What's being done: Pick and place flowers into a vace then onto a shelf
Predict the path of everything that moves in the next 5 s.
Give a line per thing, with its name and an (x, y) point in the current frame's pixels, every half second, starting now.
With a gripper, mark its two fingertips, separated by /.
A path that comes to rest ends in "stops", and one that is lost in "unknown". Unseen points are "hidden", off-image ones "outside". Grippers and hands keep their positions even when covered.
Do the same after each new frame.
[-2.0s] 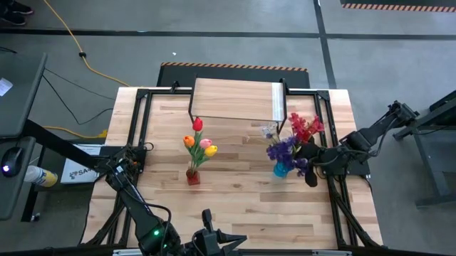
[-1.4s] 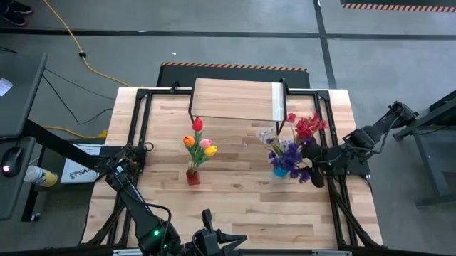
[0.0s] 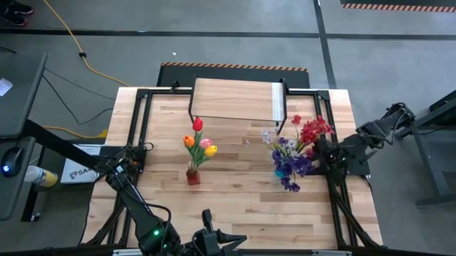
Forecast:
robot's left gripper: (246, 237)/(247, 239) (246, 237)/(247, 239) (246, 237)/(247, 239) (247, 242)/(247, 244) (221, 254)/(222, 255) (197, 225)/(198, 226) (194, 198)/(196, 199) (192, 195)/(193, 196) (198, 199)/(200, 200) (204, 198)/(206, 199) (203, 196)/(210, 199)
robot's right gripper: (304, 175)/(300, 166) (317, 176)/(309, 168) (354, 169)/(340, 162) (392, 156)/(375, 149) (392, 154)/(377, 148) (388, 151)/(374, 145) (386, 151)/(373, 145) (384, 150)/(371, 144) (375, 156)/(362, 150) (381, 157)/(368, 152) (382, 157)/(368, 152)

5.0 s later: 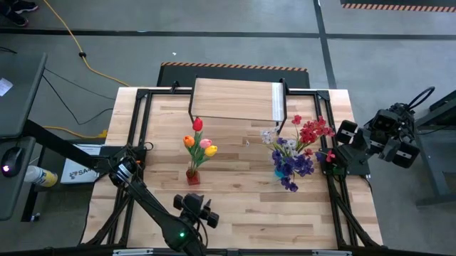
robot's left gripper: (203, 196)/(210, 199) (192, 193)/(208, 202) (189, 185)/(205, 194) (187, 179)/(203, 186) (183, 177)/(200, 184) (184, 171)/(201, 177) (186, 166)/(203, 172) (186, 166)/(203, 173) (189, 167)/(205, 174) stops

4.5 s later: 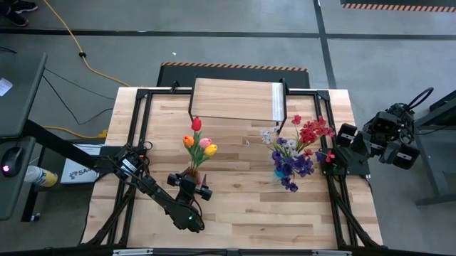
tulip bouquet: (198, 147) (198, 147) (198, 147) (201, 149) (204, 150) (206, 150) (203, 145) (203, 120) (213, 74) (225, 53) (225, 60)
red glass vase: (193, 177) (193, 177) (193, 177) (193, 177) (193, 177) (192, 176) (191, 173) (197, 156) (207, 119) (214, 97) (217, 102)
robot's left gripper: (189, 167)/(206, 174) (186, 170)/(203, 176) (188, 163)/(204, 167) (189, 165)/(199, 168) (190, 165)/(198, 167) (189, 164)/(196, 165) (190, 162)/(197, 163) (196, 146)/(204, 147) (202, 98)/(211, 99) (211, 77)/(218, 77) (215, 79)/(222, 79)

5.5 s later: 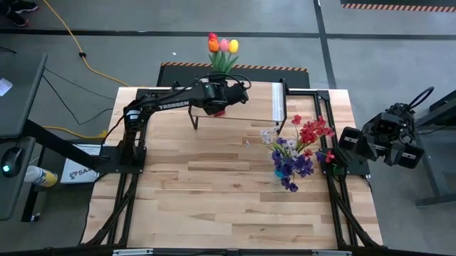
robot's left gripper: (217, 79)/(218, 79) (213, 78)/(221, 78) (214, 79)/(224, 81) (213, 80)/(226, 82) (213, 83)/(226, 85) (215, 91)/(229, 96) (221, 114)/(233, 119) (222, 121)/(234, 126) (222, 118)/(234, 122) (220, 112)/(232, 115) (220, 110)/(231, 113)

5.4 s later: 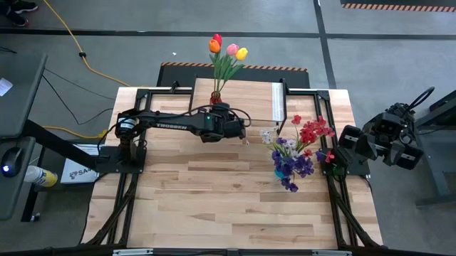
robot's left gripper: (220, 109)/(228, 111) (219, 106)/(226, 108) (217, 105)/(224, 107) (222, 118)/(229, 120) (227, 156)/(233, 161) (225, 190)/(230, 196) (224, 191)/(229, 197) stops
robot's right gripper: (389, 164)/(376, 160) (390, 165)/(376, 160) (390, 165)/(376, 160) (390, 165)/(376, 160) (395, 162)/(382, 157) (395, 173)/(381, 173) (372, 191)/(364, 193) (356, 182)/(352, 181) (332, 166)/(330, 163) (324, 162)/(323, 159) (310, 157)/(311, 153)

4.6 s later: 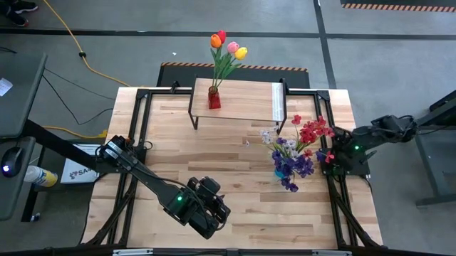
robot's right gripper: (322, 163)/(322, 160) (307, 155)/(309, 151) (303, 154)/(303, 151) (295, 162)/(295, 159) (294, 167)/(293, 164) (291, 166)/(291, 162) (290, 170)/(290, 165) (289, 170)/(288, 161) (284, 172)/(284, 161) (282, 171)/(282, 160) (279, 170)/(279, 159)

